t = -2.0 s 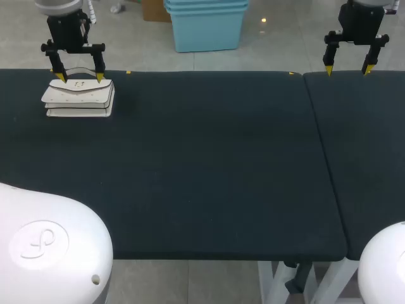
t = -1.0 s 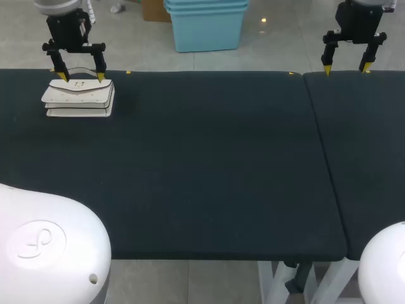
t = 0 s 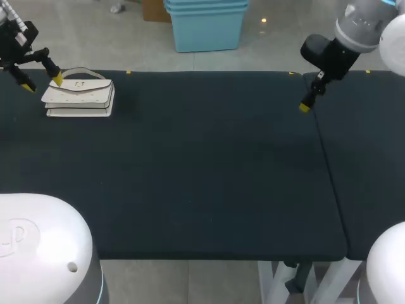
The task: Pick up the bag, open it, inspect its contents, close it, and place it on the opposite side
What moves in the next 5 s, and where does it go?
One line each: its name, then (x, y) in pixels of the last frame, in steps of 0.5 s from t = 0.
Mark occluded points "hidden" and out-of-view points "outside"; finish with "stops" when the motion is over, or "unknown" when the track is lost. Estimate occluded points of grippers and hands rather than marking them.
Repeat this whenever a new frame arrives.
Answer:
robot's left gripper: (45, 83) (34, 85) (29, 87) (22, 90) (25, 90) (31, 85) (39, 87) (51, 83) (62, 74) (49, 71) (31, 81)
robot's right gripper: (312, 96) (312, 100) (301, 115) (292, 125) stops

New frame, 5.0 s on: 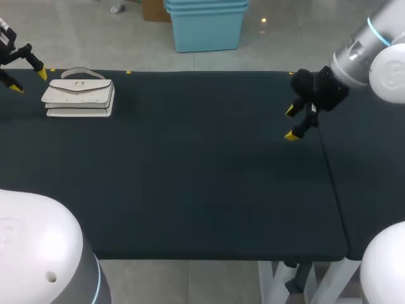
white handbag: (78, 96) (78, 96) (78, 96) (78, 96) (78, 96) (79, 96) (84, 98) (97, 105) (104, 108) (113, 113) (117, 116)
robot's left gripper: (31, 81) (33, 92) (31, 93) (38, 91) (44, 92) (48, 91) (53, 94) (67, 98) (74, 103) (84, 109) (86, 110)

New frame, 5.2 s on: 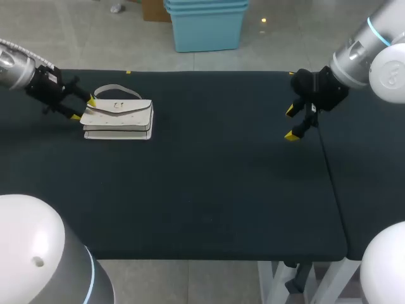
white handbag: (118, 116) (118, 116) (118, 116) (121, 117) (127, 120) (134, 122) (152, 125) (174, 129) (196, 133) (206, 134) (213, 134)
robot's left gripper: (86, 110) (81, 112) (85, 110) (89, 113) (102, 115) (103, 116) (128, 120) (150, 122) (168, 127) (180, 129) (189, 128)

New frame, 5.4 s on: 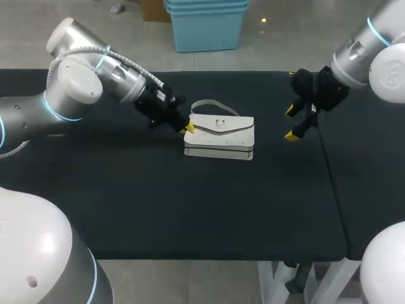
robot's left gripper: (189, 129) (188, 127) (177, 114) (161, 99) (156, 84) (152, 81) (153, 82) (157, 80) (164, 84) (170, 92) (174, 95)
robot's right gripper: (291, 124) (291, 124) (291, 123) (282, 112) (264, 114) (255, 119) (246, 122) (241, 126) (233, 142) (234, 145) (237, 142)

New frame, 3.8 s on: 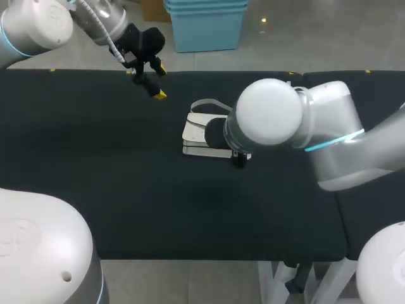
robot's left gripper: (162, 82) (167, 89) (172, 94) (176, 97) (179, 99) (179, 100) (182, 102) (182, 103) (192, 111) (198, 120) (201, 120)

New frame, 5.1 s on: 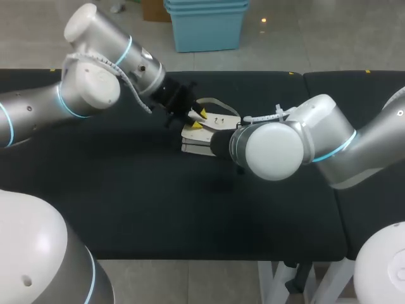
robot's left gripper: (201, 119) (202, 117) (200, 108) (198, 103) (197, 100) (198, 103) (203, 107) (202, 104) (204, 107) (207, 111) (207, 110)

